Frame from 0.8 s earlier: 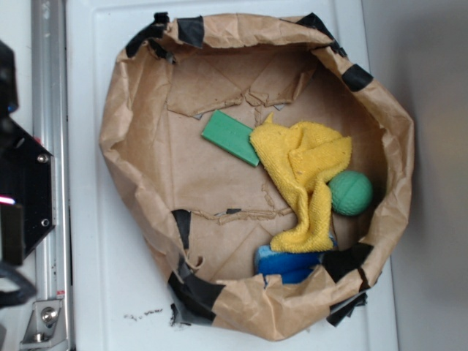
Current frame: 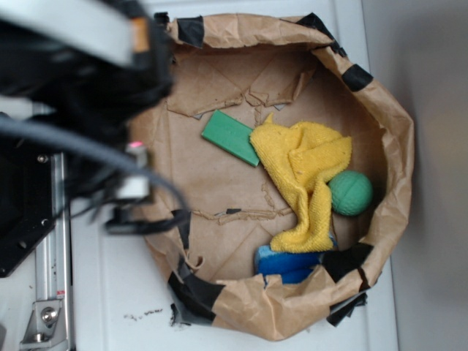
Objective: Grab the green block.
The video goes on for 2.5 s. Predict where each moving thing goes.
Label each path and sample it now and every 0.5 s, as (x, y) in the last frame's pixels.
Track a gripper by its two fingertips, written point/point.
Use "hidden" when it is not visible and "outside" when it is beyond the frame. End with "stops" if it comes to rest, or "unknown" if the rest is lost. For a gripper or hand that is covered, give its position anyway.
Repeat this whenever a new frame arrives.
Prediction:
yellow cloth: (303, 175) (303, 176) (303, 177) (303, 179) (290, 182) (256, 180)
green block: (233, 138) (233, 138) hidden (208, 140) (200, 133) (196, 129)
green ball: (350, 193) (350, 193) (350, 195) (350, 193) (336, 180) (312, 163)
blue sponge: (294, 257) (294, 257) (294, 257) (294, 257) (276, 243) (281, 247)
gripper: (110, 102)/(106, 165) (251, 105)/(245, 153) (269, 135)/(263, 184) (270, 152)/(267, 177) (271, 148)/(267, 166) (257, 149)/(253, 165)

